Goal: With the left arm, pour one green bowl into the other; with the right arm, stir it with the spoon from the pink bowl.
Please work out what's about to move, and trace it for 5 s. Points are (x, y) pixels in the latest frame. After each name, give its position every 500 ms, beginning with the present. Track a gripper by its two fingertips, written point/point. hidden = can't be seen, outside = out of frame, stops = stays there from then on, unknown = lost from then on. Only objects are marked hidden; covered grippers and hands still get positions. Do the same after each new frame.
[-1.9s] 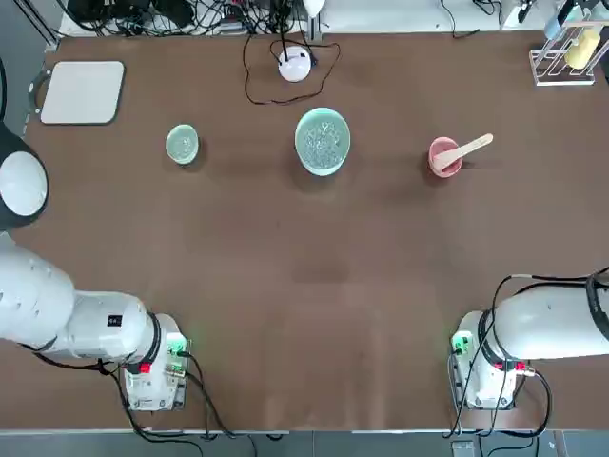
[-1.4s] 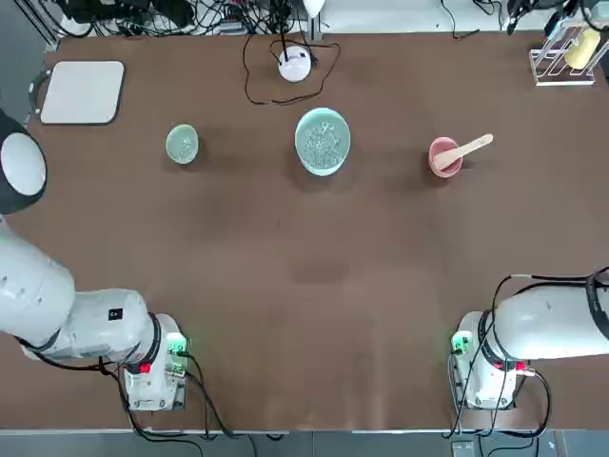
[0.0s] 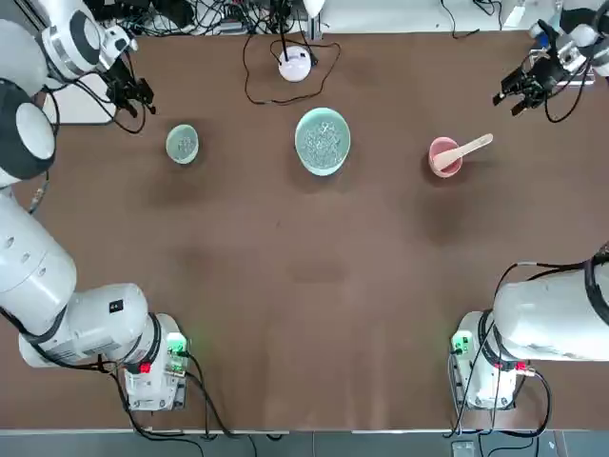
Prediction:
small green bowl: (182, 144) (182, 144) (182, 144) (183, 139) (180, 115) (192, 84) (214, 60) (246, 82) (260, 82) (273, 81) (284, 81)
left gripper: (135, 117)/(154, 112) (158, 133)/(175, 130) (164, 145)/(175, 141) (170, 142)/(175, 140) (166, 119)/(171, 116) (177, 88)/(182, 85) (198, 65)/(204, 61) (231, 85)/(237, 81) (248, 90)/(253, 86) (264, 95)/(269, 92) (280, 101)/(285, 98)
right gripper: (494, 103)/(513, 114) (492, 122)/(505, 135) (483, 127)/(496, 139) (479, 135)/(489, 147) (480, 138)/(487, 150) (479, 140)/(484, 150) (479, 141)/(482, 149) (479, 141)/(481, 147) (479, 137)/(482, 142) (480, 133)/(483, 138) (482, 126)/(485, 131)

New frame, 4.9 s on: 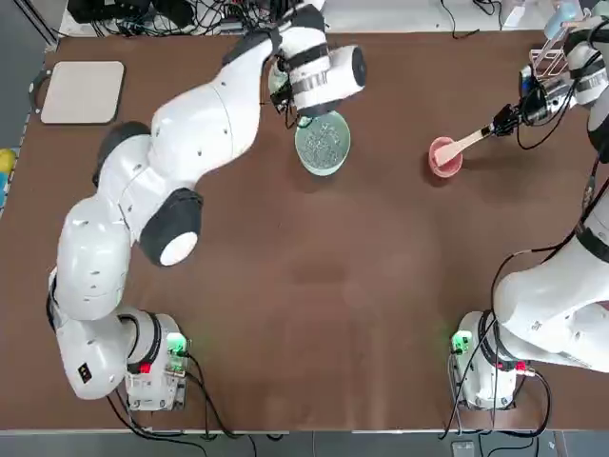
small green bowl: (284, 81) hidden (298, 91) (299, 96) (301, 99) (300, 94) (299, 85) hidden (246, 78) (212, 67) (184, 75)
wooden spoon: (462, 145) (463, 127) (461, 110) (454, 102) (446, 102) (442, 103) (438, 100) (422, 94) (391, 89) (363, 91) (344, 97)
left gripper: (277, 99)/(282, 96) (291, 105)/(294, 101) (297, 109)/(301, 105) (298, 114)/(302, 111) (299, 116)/(304, 113) (299, 112)/(304, 109) (295, 105)/(300, 102) (278, 106)/(283, 102) (235, 90)/(241, 85) (195, 72)/(201, 67) (166, 80)/(172, 74)
right gripper: (481, 129)/(483, 134) (485, 110)/(488, 115) (483, 91)/(486, 96) (474, 81)/(478, 86) (466, 79)/(470, 84) (462, 80)/(466, 85) (457, 77)/(462, 82) (440, 70)/(445, 74) (407, 65)/(411, 68) (374, 67)/(379, 70) (352, 75)/(357, 77)

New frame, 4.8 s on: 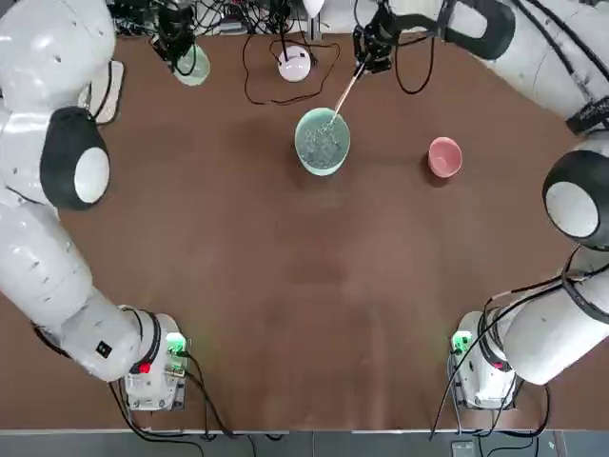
small green bowl: (190, 65) (174, 91) (157, 118) (165, 132) (174, 139) stops
wooden spoon: (346, 93) (342, 102) (337, 110) (335, 118) (336, 122) (326, 133) (325, 130) (324, 127) (324, 126) (324, 125) (324, 114)
left gripper: (172, 70)/(179, 64) (156, 96)/(163, 90) (140, 122)/(146, 117) (148, 137)/(155, 132) (159, 144)/(166, 139) (155, 144)/(171, 139) (137, 91)/(159, 87) (127, 59)/(152, 56) outside outside outside
right gripper: (355, 71)/(360, 73) (348, 81)/(353, 83) (341, 91)/(345, 92) (338, 101)/(342, 102) (337, 108)/(341, 109) (325, 122)/(329, 123) (325, 117)/(329, 118) (324, 114)/(328, 115) (324, 113)/(328, 114) (324, 111)/(328, 112) (325, 101)/(329, 102)

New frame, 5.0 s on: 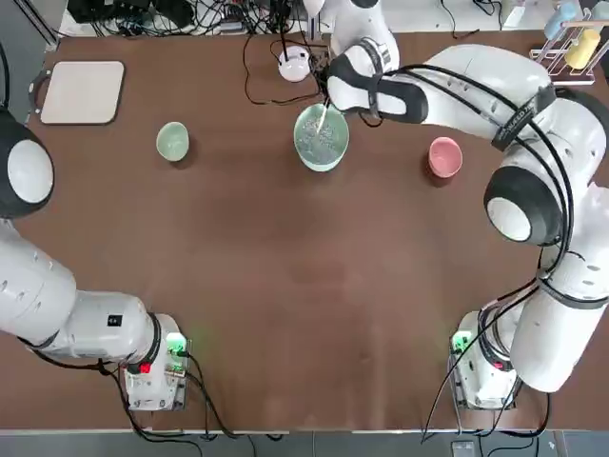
wooden spoon: (324, 114) (329, 113) (334, 111) (360, 106) (387, 100) (411, 98) (432, 104) (452, 105) (460, 117) (461, 127) (461, 136)
right gripper: (325, 101)/(329, 102) (331, 96)/(335, 97) (337, 90)/(341, 91) (366, 82)/(370, 84) (395, 74)/(399, 77) (422, 72)/(426, 75) (446, 79)/(450, 82) (471, 84)/(475, 88) (480, 101)/(483, 105) (482, 114)/(484, 118) (483, 124)/(485, 129)

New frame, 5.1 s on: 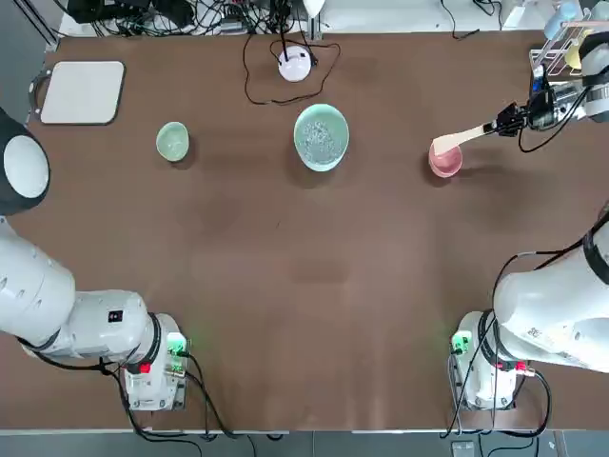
wooden spoon: (462, 138) (464, 141) (465, 141) (464, 144) (463, 147) (462, 149) (462, 152) stops
right gripper: (483, 127)/(485, 131) (486, 131)/(487, 136) (487, 132)/(489, 138) (484, 134)/(486, 140) (483, 138)/(484, 144) (483, 136)/(485, 146) (484, 133)/(487, 148) (484, 130)/(490, 150) (486, 124)/(493, 147) (489, 120)/(493, 141) (499, 113)/(509, 132)

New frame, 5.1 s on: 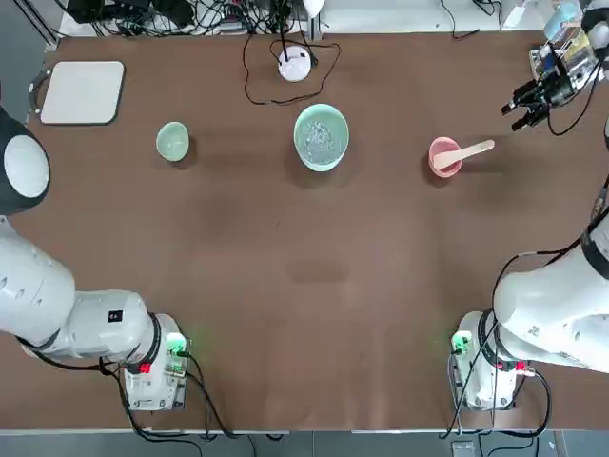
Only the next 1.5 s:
right gripper: (501, 111)/(513, 129) (516, 81)/(537, 92) (523, 37)/(554, 43) (521, 15)/(558, 18)

